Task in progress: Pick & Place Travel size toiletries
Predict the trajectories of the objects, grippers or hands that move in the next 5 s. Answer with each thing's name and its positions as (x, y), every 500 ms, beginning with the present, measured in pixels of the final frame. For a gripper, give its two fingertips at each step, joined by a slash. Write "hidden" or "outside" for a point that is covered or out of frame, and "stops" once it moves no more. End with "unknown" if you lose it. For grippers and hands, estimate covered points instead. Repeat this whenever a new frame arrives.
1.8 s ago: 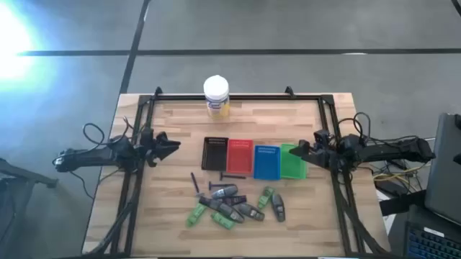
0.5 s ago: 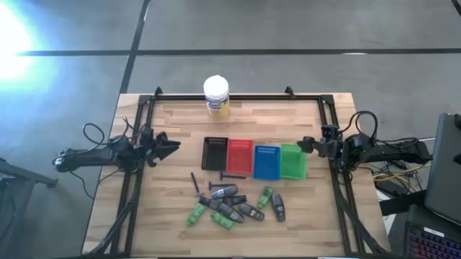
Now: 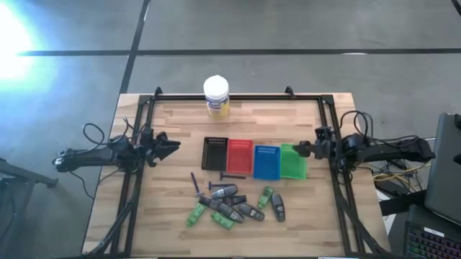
gray roll-on deodorant bottle: (278, 207) (278, 207) (278, 207) (278, 207) (278, 207) (280, 207) (282, 208) (293, 173) (298, 160) (295, 162) hidden
robot's right gripper: (304, 148)/(290, 149) (289, 187)/(293, 189) (279, 204)/(292, 200) (272, 211)/(287, 203) (271, 208)/(286, 201) (272, 207)/(285, 201) (274, 207)/(282, 203) (288, 164)/(297, 164) (289, 156)/(297, 155) (288, 160)/(299, 160) (277, 163)/(290, 157)

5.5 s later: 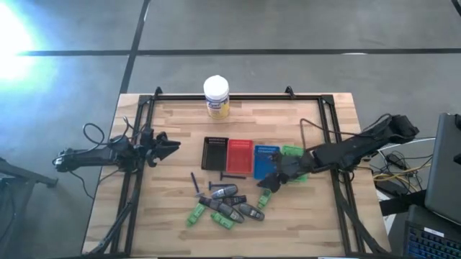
gray roll-on deodorant bottle: (250, 211) hidden hidden (251, 210) hidden hidden (287, 165) hidden (287, 165) stops
robot's right gripper: (257, 187)/(264, 181) (251, 210)/(257, 197) (247, 221)/(251, 202) (245, 216)/(250, 203) (251, 199)/(257, 191) (286, 158)/(296, 159) (283, 157)/(294, 158) (259, 174)/(269, 163) (238, 205)/(241, 190) (226, 217)/(232, 201) (222, 217)/(230, 205)

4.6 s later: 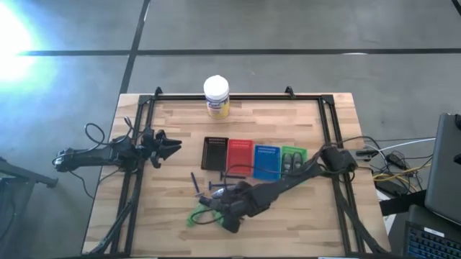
robot's left gripper: (181, 143)/(181, 147) (181, 143)/(181, 147) (181, 143)/(181, 146) (181, 143)/(181, 146) (181, 143)/(180, 146) (181, 142)/(180, 146) (180, 141)/(180, 144) (181, 142)/(180, 144) (181, 143)/(180, 144) (183, 151)/(182, 152) (202, 171)/(202, 176)
robot's right gripper: (225, 214)/(232, 199) (221, 216)/(229, 205) (229, 215)/(234, 207) (248, 208)/(258, 203) (284, 168)/(295, 169) (291, 154)/(301, 156) (290, 157)/(302, 158) (277, 163)/(291, 155) (262, 166)/(268, 153) (257, 178)/(259, 164) (261, 178)/(265, 162)

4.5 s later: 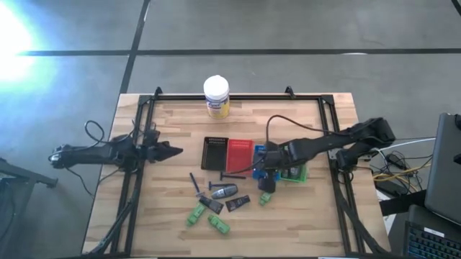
gray roll-on deodorant bottle: (225, 191) (225, 191) (225, 191) (225, 191) (225, 191) (226, 191) (230, 188) (235, 181) (244, 173) (248, 169) (249, 167)
robot's left gripper: (183, 151)/(182, 152) (202, 171)/(202, 176) (218, 190)/(218, 201) (224, 190)/(226, 203) (225, 188)/(228, 200) (226, 189)/(228, 199) (234, 179)/(236, 189) (241, 168)/(244, 178) (246, 160)/(249, 171) (248, 157)/(250, 168) (248, 156)/(251, 166)
robot's right gripper: (257, 178)/(259, 164) (261, 178)/(265, 162) (268, 182)/(271, 166) (272, 179)/(272, 165) (270, 181)/(270, 166) (266, 182)/(267, 165) (267, 184)/(268, 169) (255, 181)/(259, 168) (250, 174)/(257, 163) (248, 170)/(254, 163) (249, 170)/(255, 164)

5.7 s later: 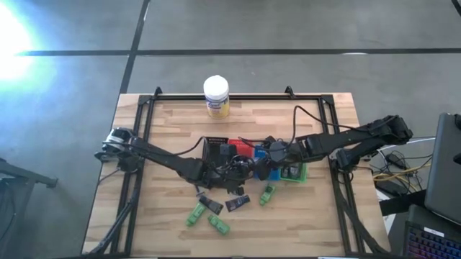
gray roll-on deodorant bottle: (250, 165) (267, 159) hidden hidden hidden hidden hidden hidden hidden hidden hidden
robot's left gripper: (248, 156)/(251, 167) (245, 156)/(248, 168) (237, 159)/(239, 170) (224, 154)/(226, 165) (210, 149)/(213, 159) (207, 150)/(209, 161) (198, 179)/(195, 190) (200, 181)/(194, 190) (200, 185)/(194, 191) (198, 189)/(196, 191) (198, 188)/(197, 189)
robot's right gripper: (250, 168)/(255, 164) (264, 161)/(270, 156) (288, 159)/(296, 155) (285, 164)/(295, 160) (285, 166)/(296, 163) (282, 168)/(296, 163) (275, 171)/(286, 157) (278, 169)/(287, 157) stops

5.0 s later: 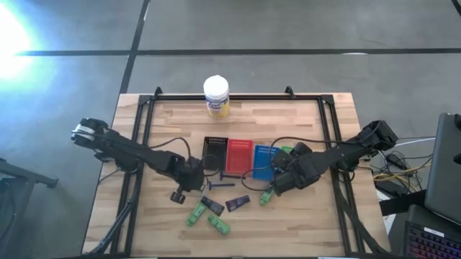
blue disposable razor: (201, 185) hidden hidden hidden (213, 155) stops
blue disposable razor: (220, 185) (220, 185) (220, 185) (220, 185) (220, 185) (220, 185) (220, 185) (220, 185) (220, 185) (217, 181) (213, 177)
robot's left gripper: (198, 188)/(197, 189) (215, 164)/(215, 164) (219, 152)/(220, 152) (217, 149)/(218, 149) (215, 148)/(218, 149) (212, 146)/(218, 149) (217, 181)/(217, 190) (221, 183)/(222, 196) (220, 183)/(220, 193) (220, 184)/(219, 190) (214, 186)/(214, 187)
robot's right gripper: (278, 168)/(287, 157) (277, 156)/(287, 151) (277, 149)/(287, 145) (276, 150)/(288, 145) (275, 150)/(289, 144) (273, 153)/(286, 143) (267, 158)/(275, 147) (270, 159)/(278, 147) stops

